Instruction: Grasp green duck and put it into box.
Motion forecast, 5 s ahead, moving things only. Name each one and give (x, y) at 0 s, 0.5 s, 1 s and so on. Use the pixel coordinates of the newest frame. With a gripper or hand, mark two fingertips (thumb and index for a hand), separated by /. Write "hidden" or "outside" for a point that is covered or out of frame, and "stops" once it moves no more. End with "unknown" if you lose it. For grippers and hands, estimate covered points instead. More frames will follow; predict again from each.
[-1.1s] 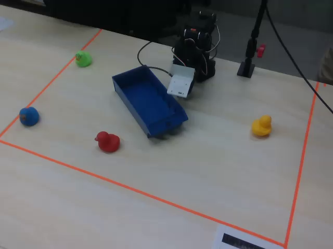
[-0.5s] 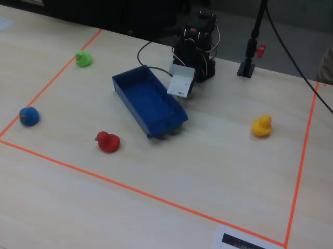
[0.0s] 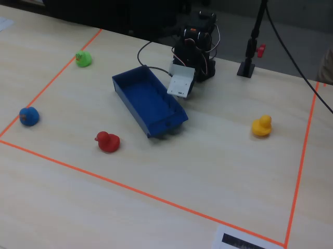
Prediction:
human hand: outside outside outside outside outside outside outside outside (332, 68)/(331, 76) (332, 79)/(330, 88) (332, 79)/(328, 87)
gripper: (180, 98)/(182, 98) (180, 98)/(182, 98) (180, 98)/(182, 98) (180, 98)/(181, 98) (182, 90)/(182, 90) (171, 70)/(171, 70) (102, 25)/(102, 25) (87, 15)/(87, 22) (83, 41)/(81, 52) (80, 51)/(78, 63) (76, 54)/(76, 61)

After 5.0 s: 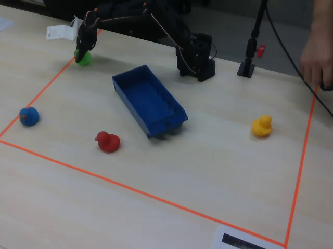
green rubber duck: (83, 58) (83, 52) (104, 52) (133, 63) (150, 80) (136, 98) stops
gripper: (76, 54)/(76, 61) (76, 54)/(76, 56) (93, 51)/(94, 53) (133, 68)/(135, 70) (145, 80)/(150, 84) (135, 75)/(139, 79) (171, 83)/(171, 83) (184, 91)/(184, 91) (184, 98)/(184, 98) stops

